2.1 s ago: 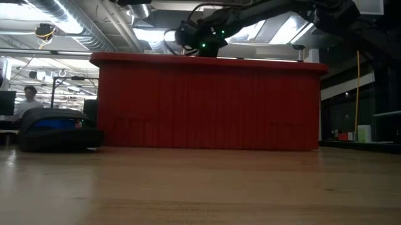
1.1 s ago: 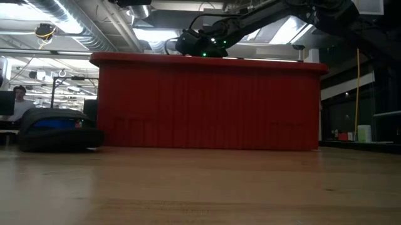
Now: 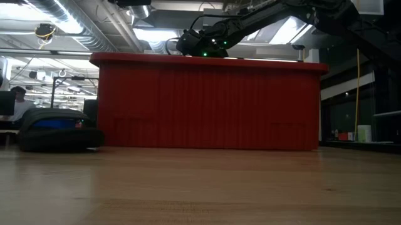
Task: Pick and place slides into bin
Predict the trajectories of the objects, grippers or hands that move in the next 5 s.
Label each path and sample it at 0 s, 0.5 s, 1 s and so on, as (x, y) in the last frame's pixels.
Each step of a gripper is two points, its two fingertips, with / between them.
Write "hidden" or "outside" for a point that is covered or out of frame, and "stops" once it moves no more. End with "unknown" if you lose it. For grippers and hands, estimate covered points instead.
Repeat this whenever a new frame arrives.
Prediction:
robot's left gripper: (150, 2)/(150, 2) (150, 2)/(150, 2) (150, 2)/(150, 2) (150, 2)/(150, 2) outside outside outside outside outside outside (112, 13)/(112, 13)
robot's right gripper: (192, 102)/(192, 102) (193, 106)/(193, 106) (193, 108)/(194, 106) (195, 111)/(196, 108) (194, 111)/(196, 106) (195, 88)/(196, 85) (204, 57)/(204, 57) (218, 17)/(218, 17) (228, 12)/(228, 13) (246, 10)/(246, 10) (241, 6)/(241, 6)

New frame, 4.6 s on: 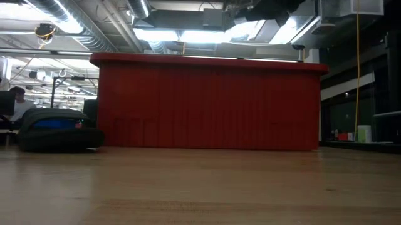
robot's left gripper: outside (111, 20)/(111, 20) (110, 26)/(110, 26) (105, 30)/(106, 26) (100, 47)/(102, 47) (50, 84)/(52, 92) (69, 92)/(71, 100) (62, 103)/(66, 112) (67, 109)/(70, 119) (60, 110)/(61, 121) (61, 109)/(62, 121)

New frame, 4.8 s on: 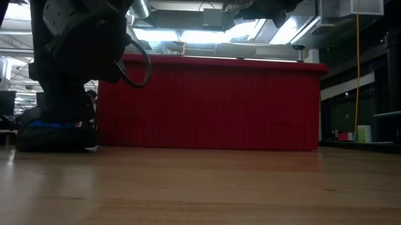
black slide sandal: (56, 131) (56, 131) (55, 131) (54, 131) (51, 131) (49, 131) (43, 131) (39, 131) stops
robot's left gripper: (61, 109)/(63, 121) (60, 107)/(62, 118) (57, 109)/(58, 121) (50, 114)/(51, 127) (52, 114)/(52, 127) (49, 113)/(48, 127) (42, 114)/(40, 127) (40, 114)/(38, 127) (44, 108)/(43, 121) (45, 108)/(43, 121) (43, 113)/(41, 126)
robot's right gripper: (241, 8)/(241, 8) (241, 8)/(241, 8) (241, 8)/(241, 9) (241, 8)/(241, 9) (241, 8)/(241, 9) (241, 8)/(241, 8) (241, 8)/(241, 9) (232, 25)/(232, 25) (224, 12)/(224, 12) stops

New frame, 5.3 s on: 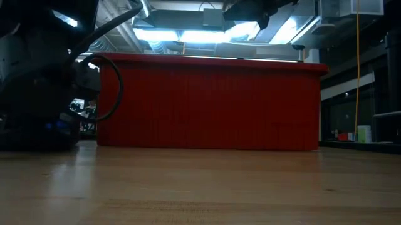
black slide sandal: (36, 131) (35, 130) (34, 129) (29, 126) (63, 87) (144, 43) (196, 14) (186, 19) (168, 45) (164, 64) (168, 72)
robot's left gripper: (41, 114)/(40, 127) (33, 110)/(32, 123) (35, 114)/(35, 114) (5, 108)/(5, 109) (60, 54)/(60, 54) (143, 9)/(143, 9) outside outside (163, 27)/(163, 27) (158, 61)/(158, 61) (160, 82)/(160, 82)
robot's right gripper: (222, 9)/(222, 9) (222, 8)/(222, 9) (222, 8)/(222, 8) (222, 8)/(222, 8) outside outside outside outside outside stops

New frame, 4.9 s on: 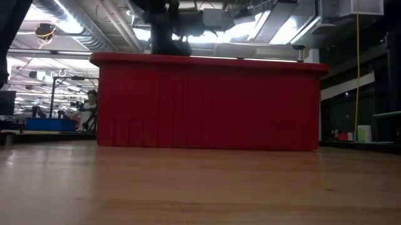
robot's left gripper: (161, 77)/(161, 78) (156, 93)/(156, 93) (156, 100)/(156, 100) (159, 112)/(159, 112) (161, 113)/(162, 115) (160, 111)/(162, 116) (164, 85)/(166, 89) (175, 37)/(178, 37) outside outside outside

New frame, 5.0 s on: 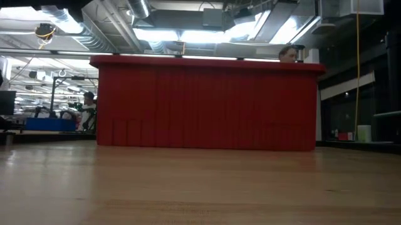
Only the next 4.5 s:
robot's left gripper: outside (109, 8)/(109, 8) (103, 32)/(103, 32) (114, 50)/(114, 50) (112, 65)/(112, 65) stops
robot's right gripper: outside outside outside outside outside (311, 16)/(311, 17) (313, 35)/(312, 36) (313, 37)/(312, 39) (312, 29)/(310, 31) (316, 38)/(314, 39)

